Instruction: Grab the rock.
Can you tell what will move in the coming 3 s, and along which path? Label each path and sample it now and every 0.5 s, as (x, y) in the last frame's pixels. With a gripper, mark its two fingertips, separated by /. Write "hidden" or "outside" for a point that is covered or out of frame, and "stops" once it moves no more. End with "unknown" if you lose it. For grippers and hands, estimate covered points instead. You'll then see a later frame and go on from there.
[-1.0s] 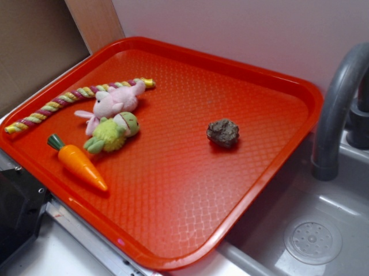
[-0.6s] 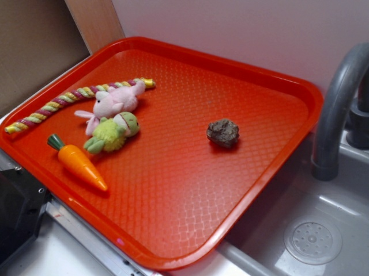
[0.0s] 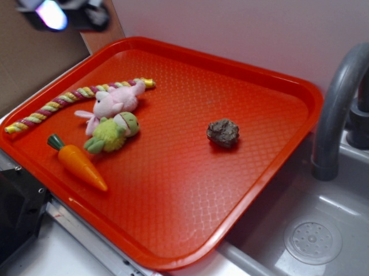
gray-brown rock: (223, 133) (223, 133) (223, 133) (221, 133) (220, 133) (196, 106) (129, 31)
robot's right gripper: (72, 28)/(105, 31) (154, 74)/(188, 87) (202, 97)/(235, 115) (216, 130)/(247, 156) (219, 136)/(245, 159) (202, 106)/(229, 129) (127, 32)/(156, 36)

